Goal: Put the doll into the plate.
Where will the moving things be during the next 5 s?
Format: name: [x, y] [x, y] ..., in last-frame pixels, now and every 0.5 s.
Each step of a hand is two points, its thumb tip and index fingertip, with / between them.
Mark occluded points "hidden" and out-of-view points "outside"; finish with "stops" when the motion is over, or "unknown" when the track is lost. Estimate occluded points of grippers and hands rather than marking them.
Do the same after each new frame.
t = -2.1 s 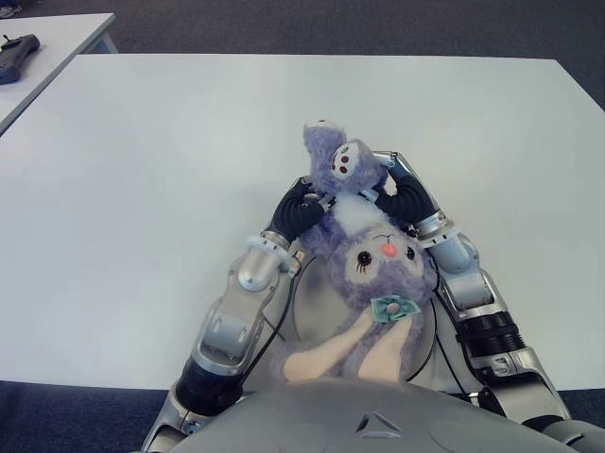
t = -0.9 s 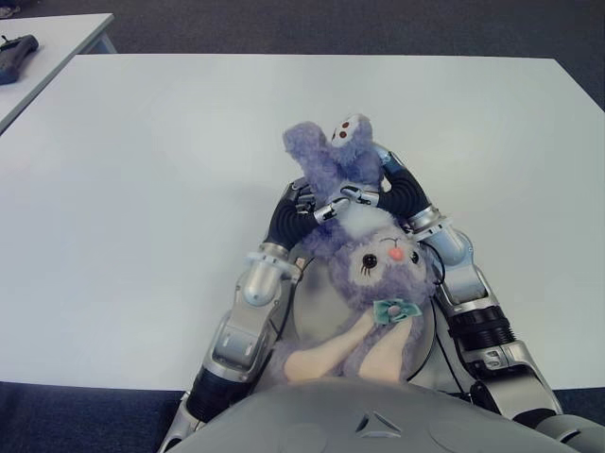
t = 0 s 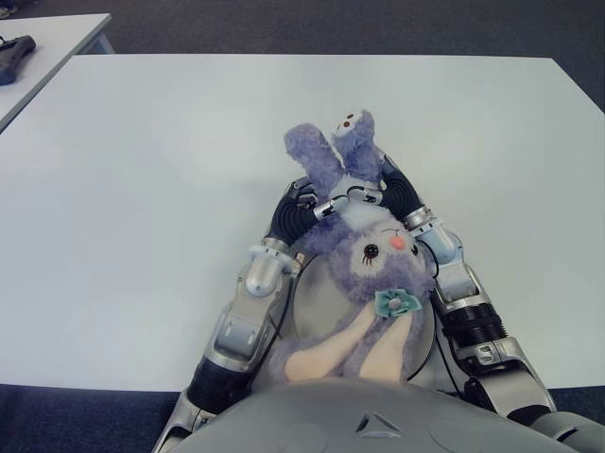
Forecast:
purple plush rabbit doll: [361, 249] [357, 245] [356, 244] [354, 241] [353, 240] [356, 239] [357, 234] [353, 230] [351, 229] stops
round gray plate: [365, 315] [363, 313] [362, 312] [361, 310] [362, 308] [363, 304] [362, 300] [361, 298] stops
left robot hand: [347, 199]/[319, 176] [346, 199]/[315, 174] [344, 197]/[311, 168] [343, 196]/[307, 163] [342, 197]/[306, 162] [339, 194]/[307, 157] [332, 184]/[308, 143] [321, 173]/[302, 131] [313, 168]/[298, 130] [309, 165]/[296, 132] [306, 163]/[292, 134]
right robot hand: [348, 192]/[369, 144] [344, 185]/[365, 142] [343, 182]/[363, 141] [341, 181]/[361, 139] [334, 185]/[359, 134] [339, 180]/[362, 126] [360, 160]/[372, 113] [375, 140]/[371, 91] [379, 132]/[368, 84] stops

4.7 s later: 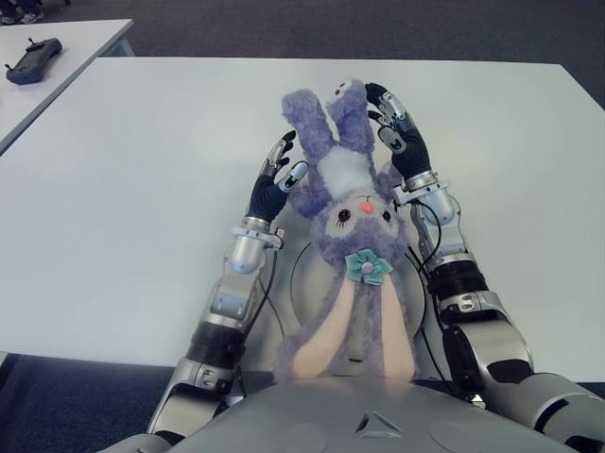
purple plush rabbit doll: [349, 228] [348, 228] [346, 229] [346, 229] [345, 229] [344, 229] [345, 228] [339, 230] stops
left robot hand: [307, 164]/[294, 132] [304, 162]/[291, 135] [279, 154]/[265, 129] [245, 142]/[233, 118] [216, 131]/[208, 108] [187, 120]/[185, 98] [183, 111]/[183, 96] [207, 108]/[205, 102] [225, 109]/[218, 106] [230, 110]/[220, 106] [233, 113]/[221, 106]
right robot hand: [379, 130]/[367, 85] [377, 130]/[369, 86] [386, 112]/[374, 69] [416, 83]/[400, 47] [423, 74]/[409, 44] [423, 71]/[411, 46] [405, 76]/[399, 53] [368, 96]/[372, 76] [352, 108]/[360, 90] [358, 108]/[362, 90] [372, 106]/[370, 88]

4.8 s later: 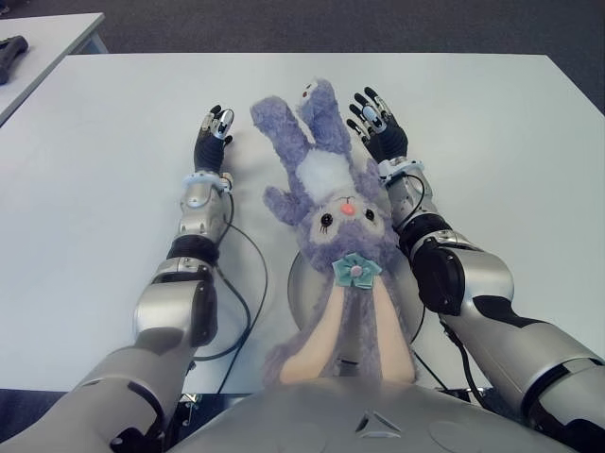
purple plush rabbit doll: [337, 230] [335, 230] [333, 229] [330, 229] [328, 229] [324, 228] [320, 229] stops
round gray plate: [356, 299] [356, 299] [355, 299] [352, 298] [350, 297] [347, 296] [341, 295] [336, 294] stops
left robot hand: [231, 111]/[218, 106] [236, 116]/[225, 105] [241, 121]/[231, 105] [238, 123]/[224, 106] [233, 124]/[214, 107] [229, 127]/[206, 109] [223, 135]/[207, 111] [219, 142]/[207, 113] stops
right robot hand: [365, 107]/[366, 88] [382, 104]/[376, 88] [398, 101]/[386, 88] [390, 105]/[381, 94] [376, 110]/[371, 103] [364, 115]/[362, 110] [360, 119]/[358, 110] [356, 124]/[354, 111] [347, 128]/[349, 114] [339, 133]/[344, 116] [337, 135]/[343, 118]

